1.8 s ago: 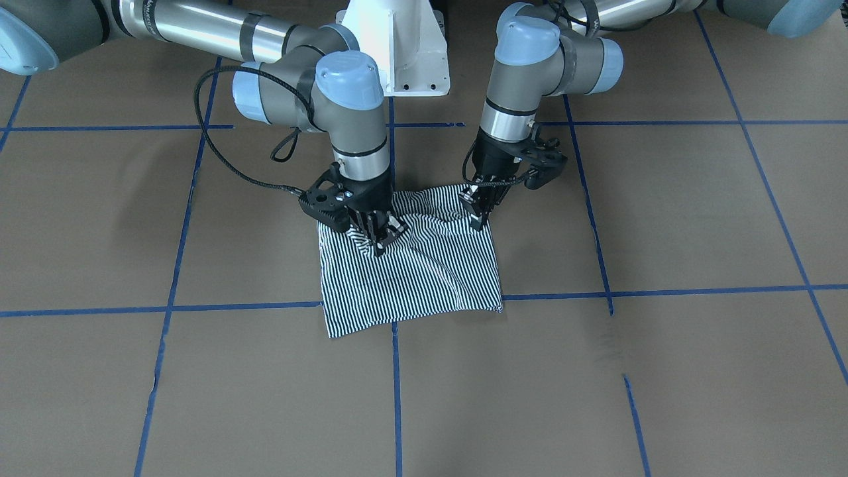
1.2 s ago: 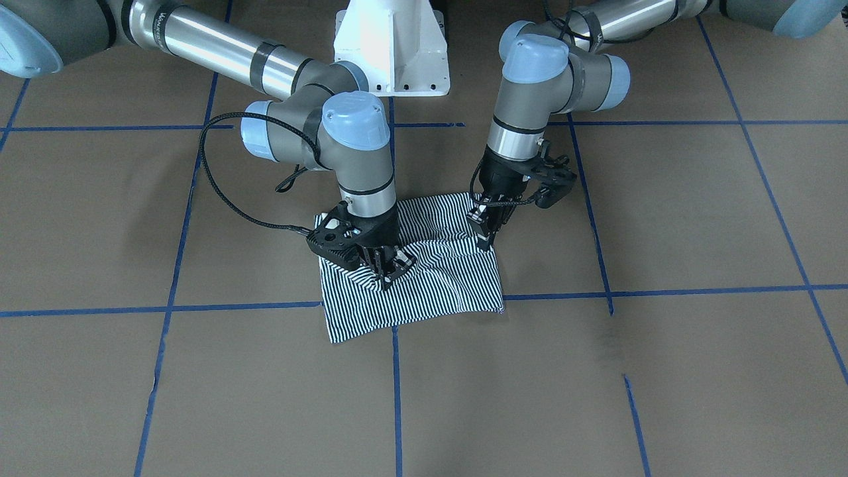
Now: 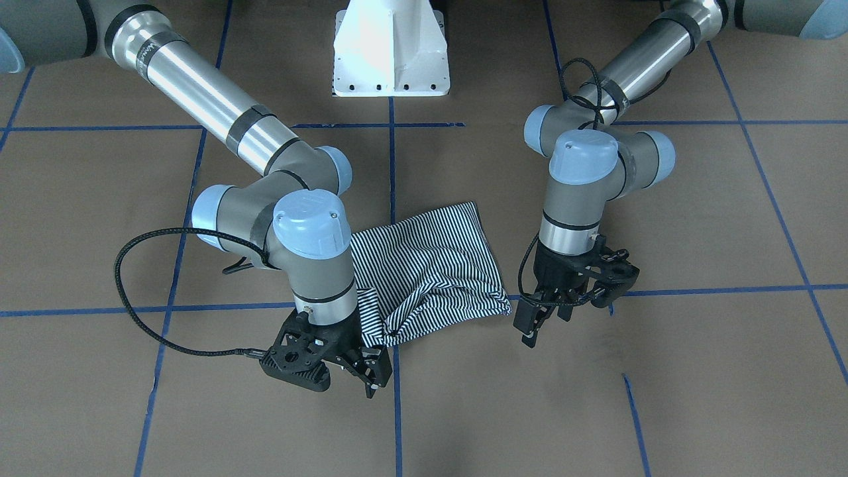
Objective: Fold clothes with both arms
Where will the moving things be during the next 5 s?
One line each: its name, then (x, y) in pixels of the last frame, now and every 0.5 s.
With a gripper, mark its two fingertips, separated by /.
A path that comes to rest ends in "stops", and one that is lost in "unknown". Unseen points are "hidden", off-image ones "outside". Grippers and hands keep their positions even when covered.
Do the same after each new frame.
robot's left gripper: (563, 324)/(529, 347) (550, 316)/(516, 337) (573, 322)/(538, 344) (673, 343)/(635, 365) (702, 346)/(663, 368) (703, 346)/(664, 368) (703, 346)/(664, 368) (704, 346)/(665, 367) (700, 342)/(661, 362) (627, 327)/(586, 343) (537, 315)/(499, 328)
robot's right gripper: (371, 394)/(320, 377) (389, 360)/(336, 351) (406, 314)/(356, 308) (400, 308)/(351, 304) (392, 310)/(342, 308) (383, 308)/(333, 308) (380, 309)/(331, 310) (361, 322)/(312, 326) (307, 368)/(253, 377) (274, 399)/(210, 413) (228, 386)/(160, 399)

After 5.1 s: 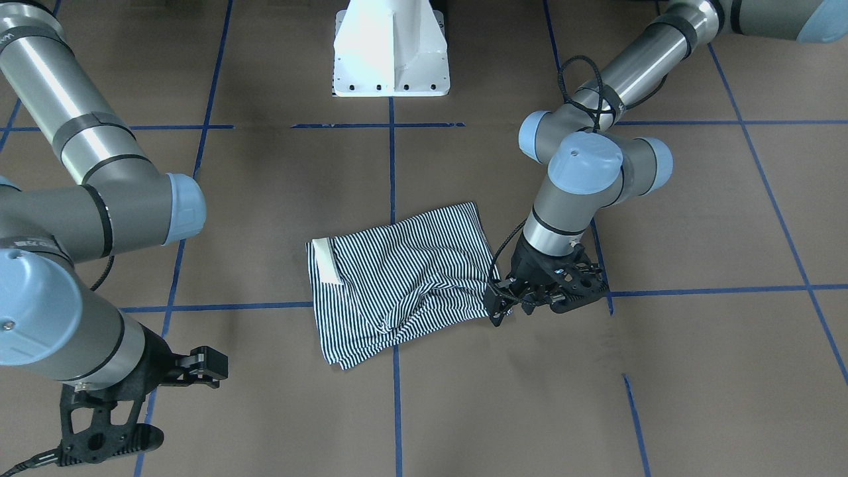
robot's left gripper: (528, 314)/(493, 326) (507, 314)/(488, 320) (507, 308)/(489, 314) (507, 307)/(491, 313) (505, 308)/(493, 312) (499, 309)/(499, 309) (510, 315)/(510, 315) (527, 324)/(526, 324) (518, 304)/(491, 317) (507, 286)/(472, 303) (503, 291)/(480, 302)

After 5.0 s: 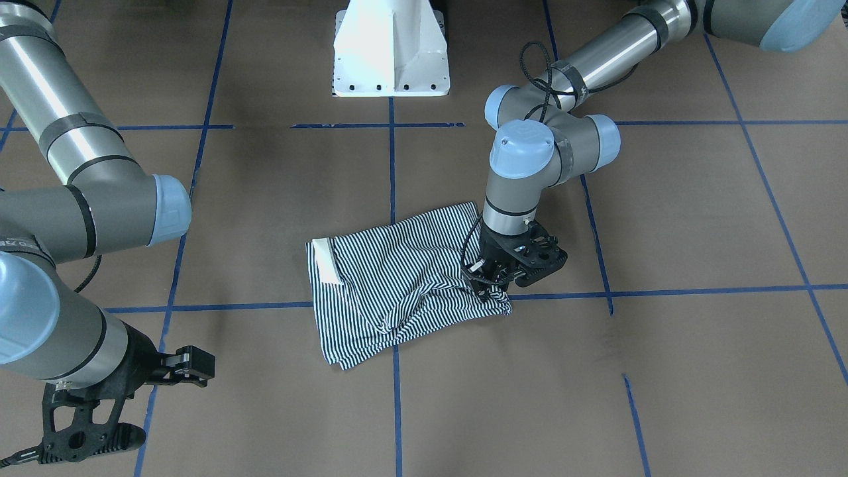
robot's left gripper: (504, 291)/(480, 303) (498, 294)/(484, 301) (494, 299)/(494, 299) (522, 312)/(521, 313) (535, 316)/(528, 320) (603, 315)/(560, 334) (748, 295)/(692, 301) outside outside outside outside
robot's right gripper: (203, 381)/(136, 392) (201, 381)/(134, 392) (200, 380)/(133, 392) (198, 380)/(132, 391) (196, 379)/(130, 390) (147, 363)/(81, 373) outside outside outside outside outside

